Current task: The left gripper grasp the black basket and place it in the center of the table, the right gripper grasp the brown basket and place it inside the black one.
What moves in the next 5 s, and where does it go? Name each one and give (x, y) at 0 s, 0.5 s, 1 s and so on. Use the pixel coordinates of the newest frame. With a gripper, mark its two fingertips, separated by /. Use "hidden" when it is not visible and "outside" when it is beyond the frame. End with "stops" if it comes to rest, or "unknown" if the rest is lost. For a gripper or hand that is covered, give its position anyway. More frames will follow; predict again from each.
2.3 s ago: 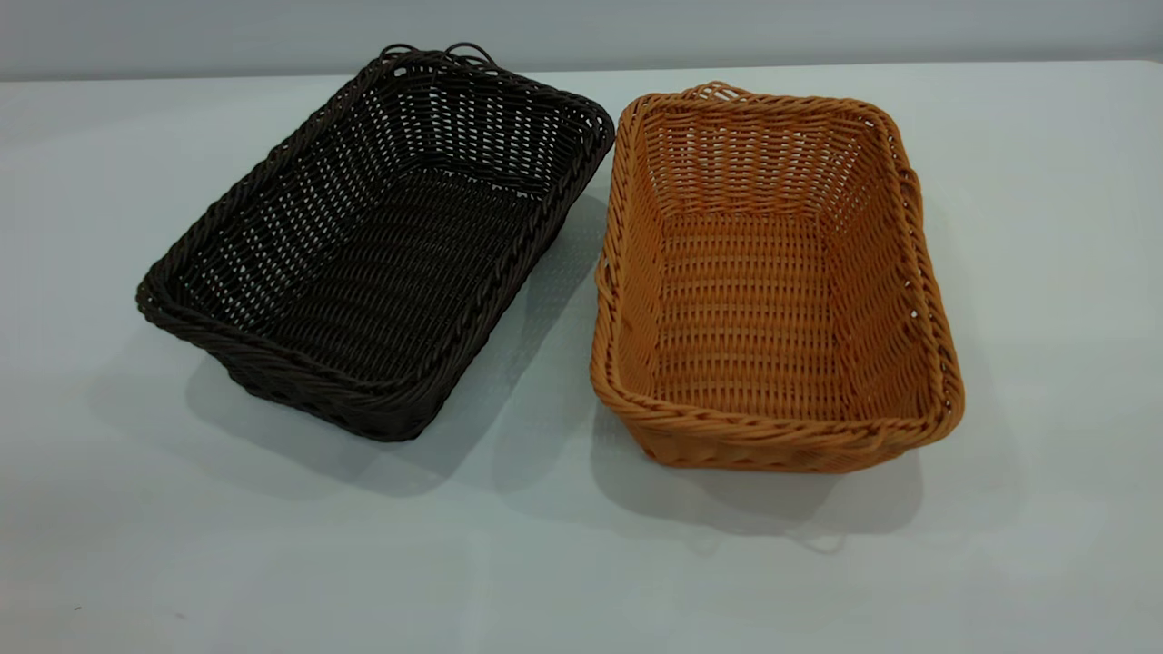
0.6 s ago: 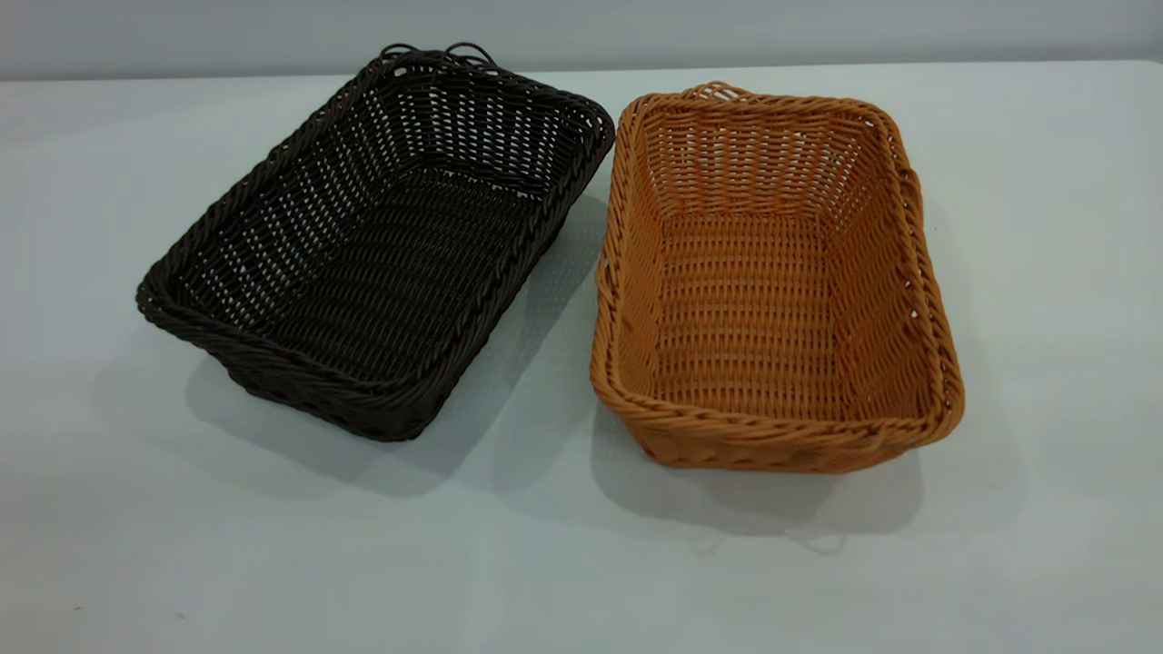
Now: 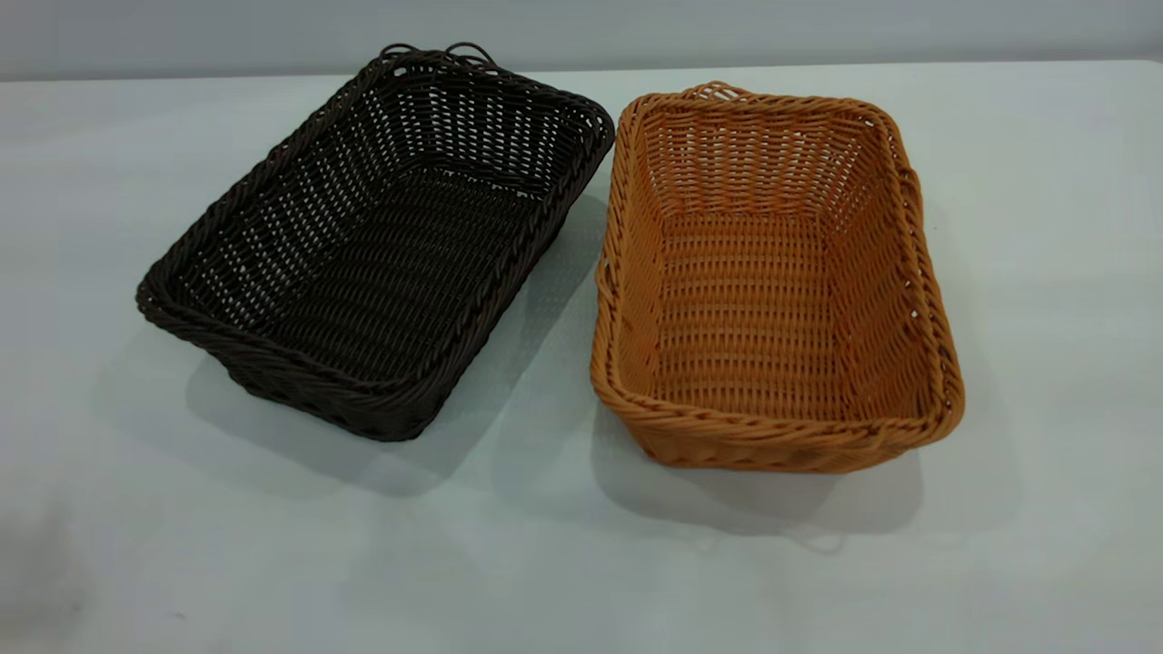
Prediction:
black wicker basket: (378, 245) (378, 245) (378, 245) (378, 245) (373, 161) (362, 83) (352, 64) (347, 69) (346, 88) (493, 215) (566, 337)
brown wicker basket: (772, 280) (772, 280) (772, 280) (772, 280) (772, 280) (772, 280) (771, 278) (819, 245) (994, 134) (1066, 44) (1067, 24)
robot's left gripper: outside outside (173, 77)/(243, 90) (265, 165)/(326, 178) (308, 185)/(317, 187) outside outside outside outside (482, 101)/(485, 110) (597, 254)/(596, 263)
robot's right gripper: outside outside outside outside (1050, 219)/(1149, 302) (837, 335)/(898, 436) (786, 384)/(827, 475) (785, 427)/(800, 457) (1019, 314)/(1023, 327) outside outside

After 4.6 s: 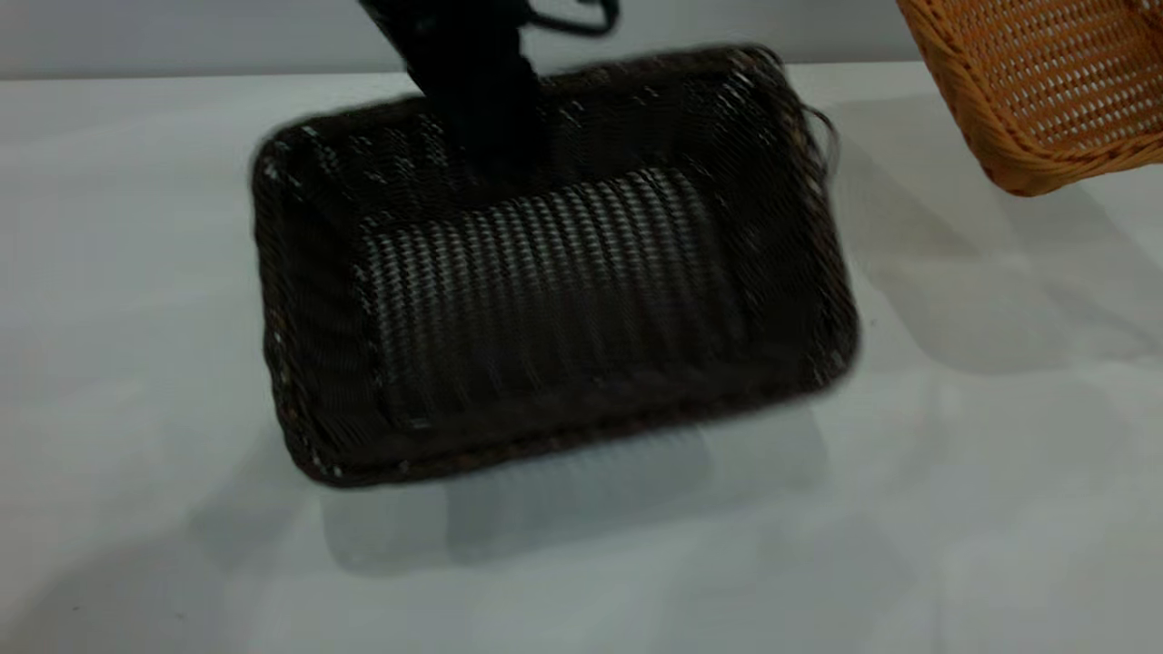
black wicker basket: (554, 265) (570, 365) (581, 354) (581, 354) (581, 354) (581, 354) (585, 368) (585, 358) stops
brown wicker basket: (1072, 22) (1065, 25) (1065, 15) (869, 109) (673, 186) (625, 257) (610, 302) (602, 295) stops
robot's left gripper: (536, 152)/(539, 161) (601, 253)/(600, 262) (594, 158)/(609, 214) outside/(370, 0) (230, 11)/(284, 24) (233, 23)/(287, 36) (249, 85)/(300, 97) (249, 86)/(300, 98) outside outside outside
robot's right gripper: outside outside outside (1161, 135)/outside (949, 156)/(963, 158) (875, 204)/(888, 203) (855, 253)/(868, 252) (813, 247)/(875, 243) outside outside outside

